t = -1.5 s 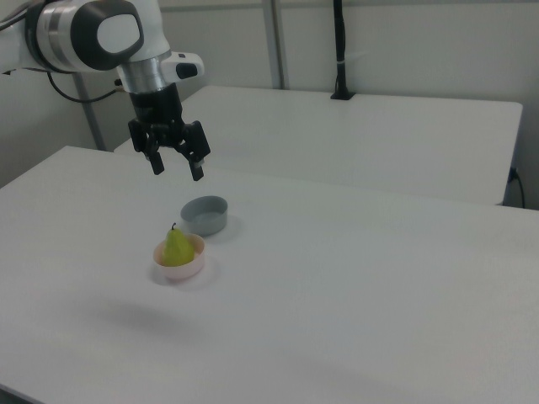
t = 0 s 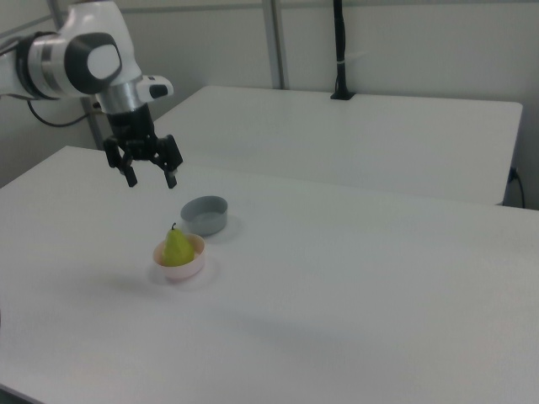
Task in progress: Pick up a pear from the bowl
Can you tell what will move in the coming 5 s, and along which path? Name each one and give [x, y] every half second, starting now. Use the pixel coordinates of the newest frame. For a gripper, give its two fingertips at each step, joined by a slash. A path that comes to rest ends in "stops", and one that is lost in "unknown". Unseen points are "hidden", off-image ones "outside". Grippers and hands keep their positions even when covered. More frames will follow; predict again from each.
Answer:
green pear: [178, 250] [178, 250] [177, 250] [176, 250] [175, 249] [175, 239] [194, 235] [221, 235] [248, 234] [255, 247] [262, 261]
gripper: [173, 186]/[136, 185] [184, 225]/[149, 223] [193, 244]/[159, 243] [190, 248]/[162, 247] [192, 252]/[165, 252] [192, 247]/[166, 247] [183, 205]/[156, 205] [223, 208]/[196, 206] [264, 239]/[237, 235] [275, 270]/[248, 266] [282, 264]/[250, 258]

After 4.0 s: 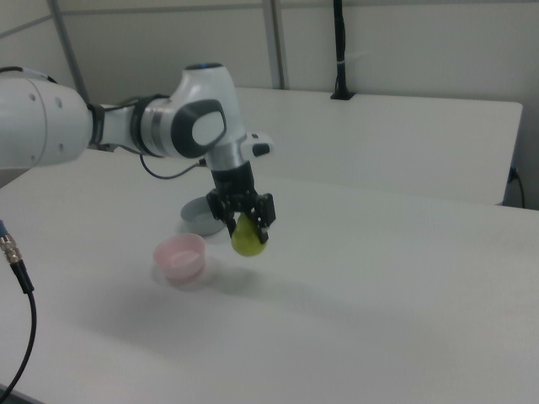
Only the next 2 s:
green pear: [248, 234] [255, 248] [262, 261] [264, 267] [264, 267]
gripper: [265, 240]/[238, 236] [275, 271]/[249, 266] [283, 263]/[250, 257] [245, 211]/[210, 207] [191, 166]/[156, 162]

